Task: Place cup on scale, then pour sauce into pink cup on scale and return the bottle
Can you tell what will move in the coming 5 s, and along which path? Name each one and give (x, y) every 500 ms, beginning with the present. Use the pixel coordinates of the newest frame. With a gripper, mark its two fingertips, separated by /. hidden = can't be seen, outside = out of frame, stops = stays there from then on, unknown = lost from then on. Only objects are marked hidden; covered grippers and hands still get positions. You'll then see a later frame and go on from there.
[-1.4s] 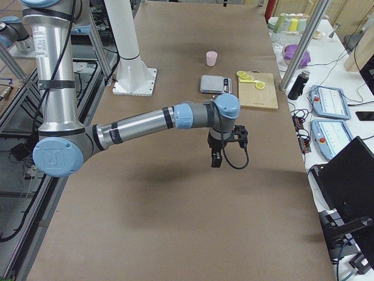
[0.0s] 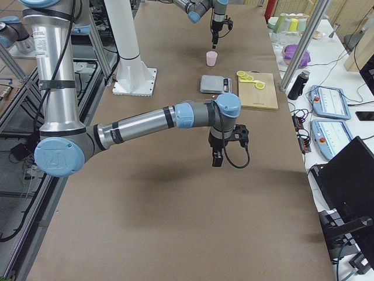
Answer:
pink plastic cup: (212, 59) (212, 59) (212, 59) (212, 58) (214, 59) (217, 62) (221, 65) (219, 70) (216, 75) stops
robot's left gripper: (211, 46)/(212, 52) (210, 51)/(210, 54) (211, 54)/(211, 57) (211, 56)/(211, 56) (213, 54)/(213, 55) (219, 55)/(219, 55) (218, 63)/(218, 63) (214, 70)/(214, 70) (212, 72)/(212, 72) (211, 74)/(211, 74) (211, 70)/(211, 71)
robot's right gripper: (213, 148)/(215, 166) (213, 148)/(215, 166) (213, 148)/(215, 166) (213, 148)/(215, 166) (213, 148)/(215, 165) (214, 146)/(217, 164) (216, 146)/(219, 164) (217, 149)/(220, 166) (217, 150)/(220, 167) (216, 151)/(220, 168) (219, 147)/(223, 164)

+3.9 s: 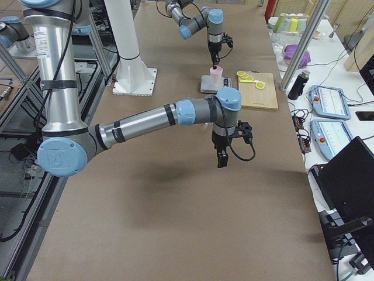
robot's left gripper: (213, 72)/(213, 72) (211, 74)/(211, 74) (211, 72)/(211, 73) (211, 62)/(212, 68) (215, 45)/(216, 52) (223, 33)/(223, 39) stops
robot's right gripper: (217, 150)/(220, 167) (216, 150)/(220, 168) (218, 149)/(221, 166) (220, 142)/(225, 158) (216, 127)/(224, 142) (213, 120)/(224, 132) (209, 120)/(220, 131) (207, 125)/(218, 135) (200, 117)/(210, 127) (199, 110)/(208, 119) (201, 110)/(211, 119)

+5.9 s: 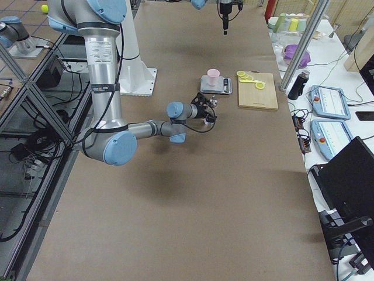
clear glass sauce bottle with metal spout: (211, 112) (211, 112) (212, 112) (213, 110) (214, 107) (217, 100) (220, 92) (221, 88) (218, 84) stops
robot's left gripper: (223, 32)/(224, 37) (224, 32)/(224, 38) (224, 32)/(224, 38) (224, 32)/(224, 38) (224, 31)/(224, 37) (226, 23)/(225, 28) (227, 16)/(224, 20) (225, 9)/(221, 13) (222, 8)/(217, 11) stops
robot's right gripper: (207, 109)/(216, 118) (210, 108)/(219, 117) (211, 108)/(220, 117) (212, 109)/(219, 116) (213, 103)/(220, 110) (214, 91)/(220, 97) (219, 93)/(226, 96) (219, 90)/(227, 89) (215, 86)/(223, 82) (216, 87)/(224, 81) (218, 89)/(226, 83)

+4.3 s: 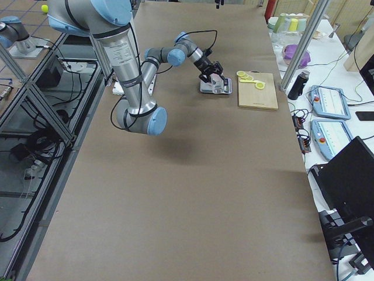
clear glass sauce bottle with metal spout: (216, 81) (218, 82) (220, 83) (222, 81) (223, 80) (224, 80) (225, 78) (224, 71) (223, 69) (222, 72) (221, 75)
robot's right gripper: (216, 86)/(224, 81) (217, 88)/(225, 83) (220, 88)/(227, 82) (222, 88)/(230, 81) (224, 86)/(232, 79) (225, 86)/(233, 79) (225, 85)/(233, 77) (224, 78)/(232, 69) (223, 76)/(231, 67) (221, 83)/(229, 75) (219, 85)/(227, 79)

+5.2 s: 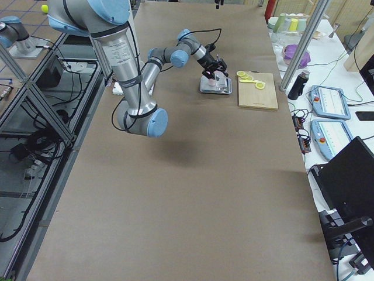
clear glass sauce bottle with metal spout: (220, 77) (223, 69) (222, 74) (220, 81) (219, 89) (218, 98) (217, 106) (215, 108) (212, 111) stops
robot's right gripper: (219, 82)/(227, 77) (222, 77)/(231, 76) (221, 77)/(229, 79) (220, 81)/(227, 85) (220, 89)/(227, 94) (218, 99)/(225, 105) (217, 107)/(224, 114) (216, 110)/(222, 116) (212, 109)/(218, 115) stops

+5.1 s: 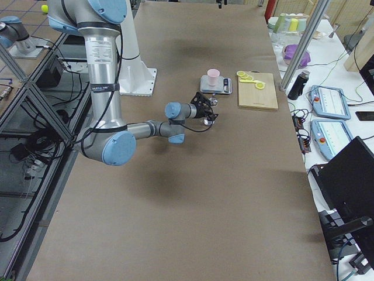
robot's left gripper: (224, 8)/(219, 11) (224, 8)/(219, 11) (224, 8)/(219, 11) (224, 8)/(219, 11) (224, 8)/(219, 11) (224, 8)/(219, 11) (224, 7)/(219, 11) (224, 6)/(219, 10) (224, 6)/(219, 10) (223, 5)/(219, 8) (221, 1)/(219, 5)
robot's right gripper: (211, 109)/(217, 116) (210, 108)/(218, 116) (209, 109)/(217, 118) (207, 112)/(216, 121) (203, 113)/(211, 121) (199, 115)/(207, 124) (194, 119)/(202, 128) (192, 132)/(201, 142) (207, 150)/(216, 163) (228, 156)/(235, 172) (232, 167)/(236, 185)

